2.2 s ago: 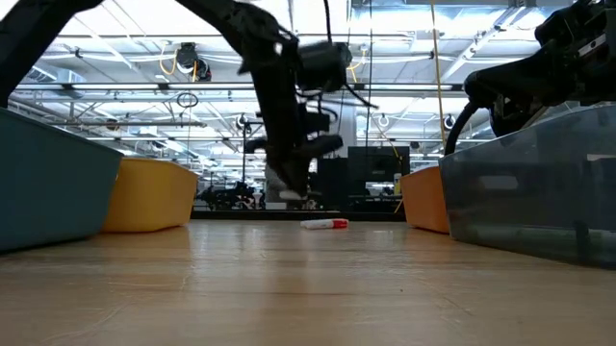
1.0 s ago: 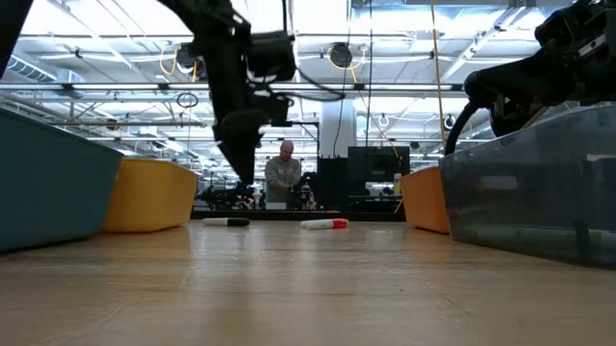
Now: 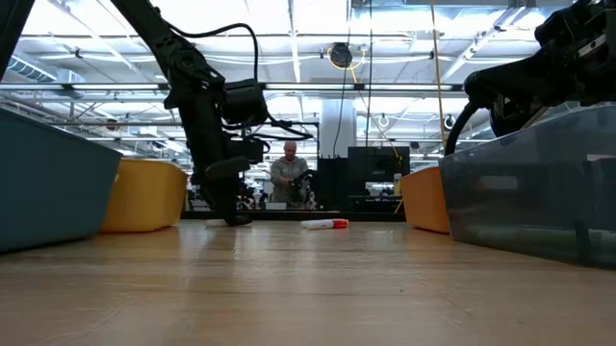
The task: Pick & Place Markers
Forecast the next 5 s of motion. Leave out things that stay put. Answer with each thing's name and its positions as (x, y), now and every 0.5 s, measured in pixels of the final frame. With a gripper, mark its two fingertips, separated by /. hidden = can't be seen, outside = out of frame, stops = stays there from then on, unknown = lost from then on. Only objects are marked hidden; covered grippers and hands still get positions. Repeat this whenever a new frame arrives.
black-capped marker: (229, 222) (243, 187) (256, 153) (184, 131) hidden hidden hidden hidden hidden hidden hidden
robot's left gripper: (228, 225)/(232, 226) (232, 225)/(233, 226) (257, 184)/(259, 184) (188, 123)/(192, 121) (145, 142)/(152, 142) (160, 140)/(177, 140) (294, 85)/(304, 79) (318, 179)/(328, 179) (317, 222)/(327, 224) (322, 224)/(327, 224) (325, 224)/(327, 224)

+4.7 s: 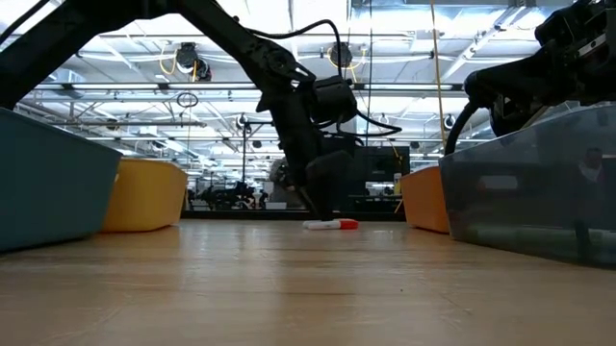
yellow-capped marker: (325, 224) (323, 208) (271, 222) (271, 222) (270, 222) (271, 222) (270, 188) (195, 126) (141, 113) hidden hidden
robot's left gripper: (326, 224)/(327, 224) (322, 208)/(324, 208) (306, 138)/(307, 138) (263, 201)/(282, 200) (257, 228)/(275, 228) (262, 230)/(265, 230) (263, 197)/(266, 197) (179, 112)/(184, 113) (109, 145)/(114, 147) (105, 167)/(119, 173) (225, 120)/(239, 117)

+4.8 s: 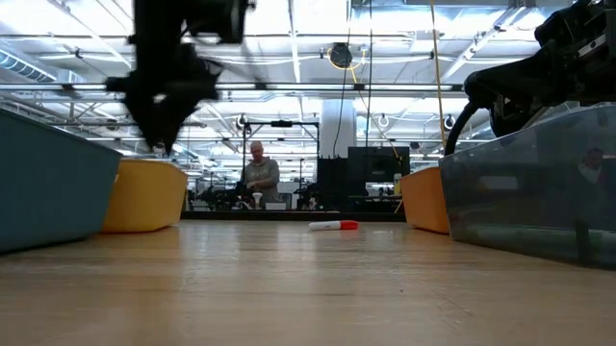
red-capped marker: (333, 225) (333, 225) (333, 225) (333, 225) (333, 225) (330, 220) (318, 198) (305, 175) (186, 117) (135, 136) hidden
robot's left gripper: (140, 155)/(156, 160) (305, 79)/(315, 73) (336, 190)/(349, 187) (334, 209)/(347, 208) (330, 223)/(342, 223) (331, 226)/(342, 227) (328, 232)/(330, 232) (312, 180)/(314, 180) (200, 124)/(203, 124) (131, 135)/(137, 137) (125, 143)/(142, 151)

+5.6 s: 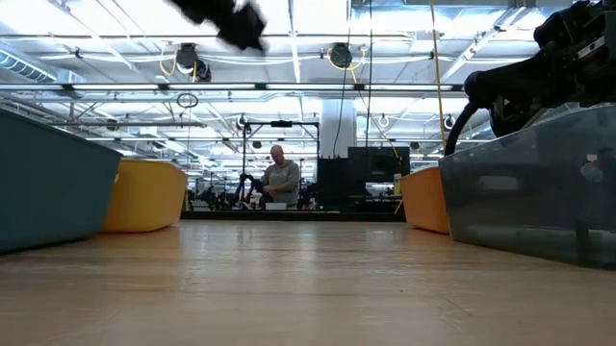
robot's left gripper: (258, 72)/(239, 55) (214, 24)/(193, 5) (162, 40)/(148, 23) (165, 83)/(157, 70) (164, 95)/(154, 84) (166, 106)/(162, 97) stops

